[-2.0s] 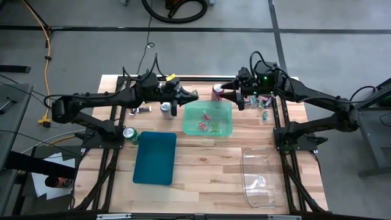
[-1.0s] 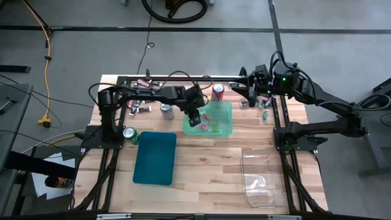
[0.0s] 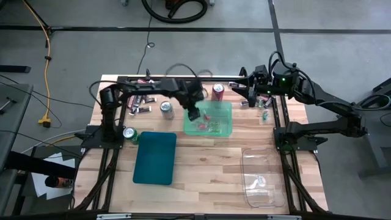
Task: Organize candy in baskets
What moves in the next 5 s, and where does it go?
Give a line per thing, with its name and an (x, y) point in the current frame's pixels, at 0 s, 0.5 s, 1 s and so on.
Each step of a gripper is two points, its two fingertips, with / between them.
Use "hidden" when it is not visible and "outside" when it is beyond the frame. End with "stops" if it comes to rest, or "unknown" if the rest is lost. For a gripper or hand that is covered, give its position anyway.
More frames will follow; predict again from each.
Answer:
light green wrapped candy: (261, 104) (261, 104) (261, 104) (261, 104) (261, 104) (261, 104) hidden hidden (255, 100) (236, 85) (226, 91)
robot's left gripper: (194, 109)/(197, 114) (191, 69)/(193, 75) (174, 78)/(175, 83) (171, 77)/(172, 82) stops
robot's right gripper: (232, 88)/(235, 82) (232, 88)/(235, 81) (227, 89)/(230, 83) (223, 86)/(226, 80) (236, 81)/(242, 79) (254, 94)/(262, 92) (258, 106)/(266, 105) (257, 104)/(264, 103) (261, 101)/(261, 101) (237, 82)/(237, 82) (222, 92)/(222, 92)

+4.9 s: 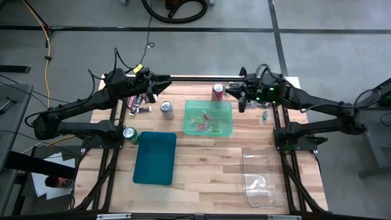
light green wrapped candy: (226, 91) hidden hidden hidden (217, 117) stops
robot's right gripper: (226, 91)/(226, 91) (214, 106)/(214, 106) (218, 114)/(218, 114) (218, 115)/(218, 115) (217, 114)/(220, 108) (222, 99)/(228, 92) (227, 93)/(233, 85) (253, 106)/(263, 104) (260, 118)/(270, 117) (263, 119)/(266, 119) (245, 87)/(245, 87)

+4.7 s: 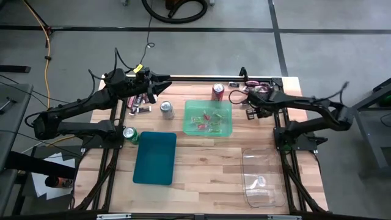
teal wrapped candy: hidden hidden (222, 85) (213, 99) (207, 109) (207, 114) (208, 115) (209, 114) stops
robot's right gripper: (261, 114)/(262, 114) (234, 78)/(234, 78) (226, 84)/(226, 84) (209, 97)/(209, 97) (211, 117)/(211, 117) (215, 118)/(215, 117) (216, 118)/(216, 118) (215, 120)/(218, 116) (210, 108)/(214, 102) (219, 88)/(223, 81) (220, 89)/(224, 82)

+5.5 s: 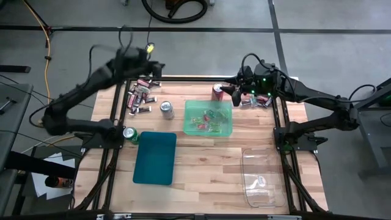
light green wrapped candy: (144, 90) (144, 90) (144, 90) hidden hidden (181, 80) (187, 86) (195, 92) hidden hidden hidden
robot's left gripper: (158, 63)/(164, 65) (147, 82)/(152, 83) (143, 86)/(149, 89) (141, 91)/(146, 94) (149, 88)/(149, 88) (175, 77)/(175, 77) (189, 95)/(189, 95) (195, 90)/(195, 90) (197, 109)/(197, 109) (197, 113)/(197, 113) (196, 113)/(198, 114)

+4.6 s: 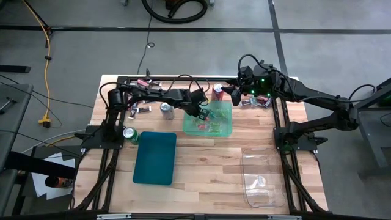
teal wrapped candy: (254, 101) (254, 101) (254, 101) (254, 101) (254, 101) (254, 101) hidden hidden hidden (232, 82) (229, 88)
robot's left gripper: (198, 113)/(198, 113) (195, 113)/(198, 114) (195, 96)/(199, 99) (189, 82)/(190, 87) (178, 86)/(178, 90) (178, 87)/(178, 91) (178, 88)/(179, 92) (177, 86)/(178, 90) stops
robot's right gripper: (222, 88)/(226, 82) (222, 88)/(226, 82) (222, 88)/(226, 82) (221, 86)/(225, 80) (221, 87)/(225, 80) (239, 81)/(246, 79) (251, 98)/(259, 97) (249, 99)/(256, 99) (253, 98)/(253, 98) (241, 80)/(241, 80) (226, 88)/(226, 88)

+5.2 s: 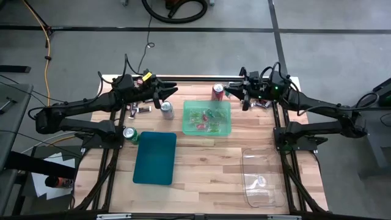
teal wrapped candy: (227, 92) hidden hidden hidden hidden hidden (214, 121) stops
robot's left gripper: (177, 84)/(178, 88) (176, 83)/(178, 87) (176, 83)/(178, 87) (176, 83)/(178, 87) (176, 83)/(178, 87) (176, 83)/(178, 87) (176, 82)/(177, 86) (174, 79)/(176, 82) (175, 82)/(176, 85) (173, 79)/(174, 81) (173, 79)/(174, 81)
robot's right gripper: (225, 88)/(225, 88) (212, 114)/(212, 114) (215, 119)/(215, 119) (212, 119)/(212, 119) (212, 121)/(213, 120) (208, 118)/(213, 111) (234, 91)/(242, 87) (244, 91)/(252, 95) (248, 92)/(252, 99) (245, 92)/(248, 100) (248, 95)/(249, 98)

